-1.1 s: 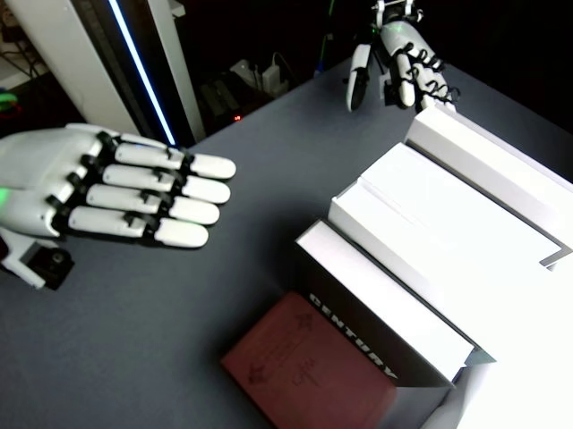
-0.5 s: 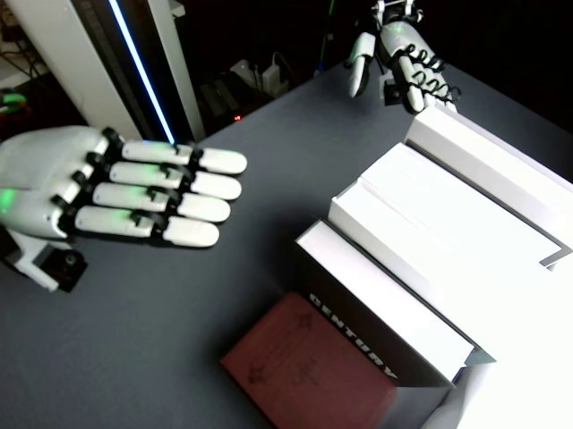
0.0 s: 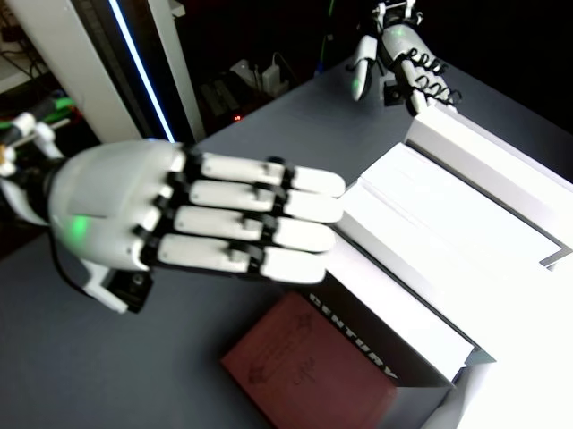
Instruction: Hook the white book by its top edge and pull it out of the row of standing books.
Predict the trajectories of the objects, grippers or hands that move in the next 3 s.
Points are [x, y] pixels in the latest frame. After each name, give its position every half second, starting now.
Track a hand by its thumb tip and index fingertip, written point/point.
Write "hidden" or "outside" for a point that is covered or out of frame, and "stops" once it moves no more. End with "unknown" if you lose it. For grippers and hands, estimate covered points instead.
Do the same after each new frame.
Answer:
white book: [418, 271] [418, 271] [418, 271] [418, 271] [418, 271] [410, 255] [396, 225]
left robot hand: [255, 180]/[342, 186] [288, 183]/[368, 214] [291, 178]/[359, 206] [288, 176]/[364, 198] [285, 173]/[368, 189] [272, 146]/[330, 169] [225, 114]/[273, 131]
right robot hand: [356, 97]/[421, 114] [356, 108]/[418, 121] [359, 107]/[421, 121] [359, 107]/[422, 120] [359, 106]/[423, 119] [362, 103]/[428, 113] [367, 96]/[438, 103]

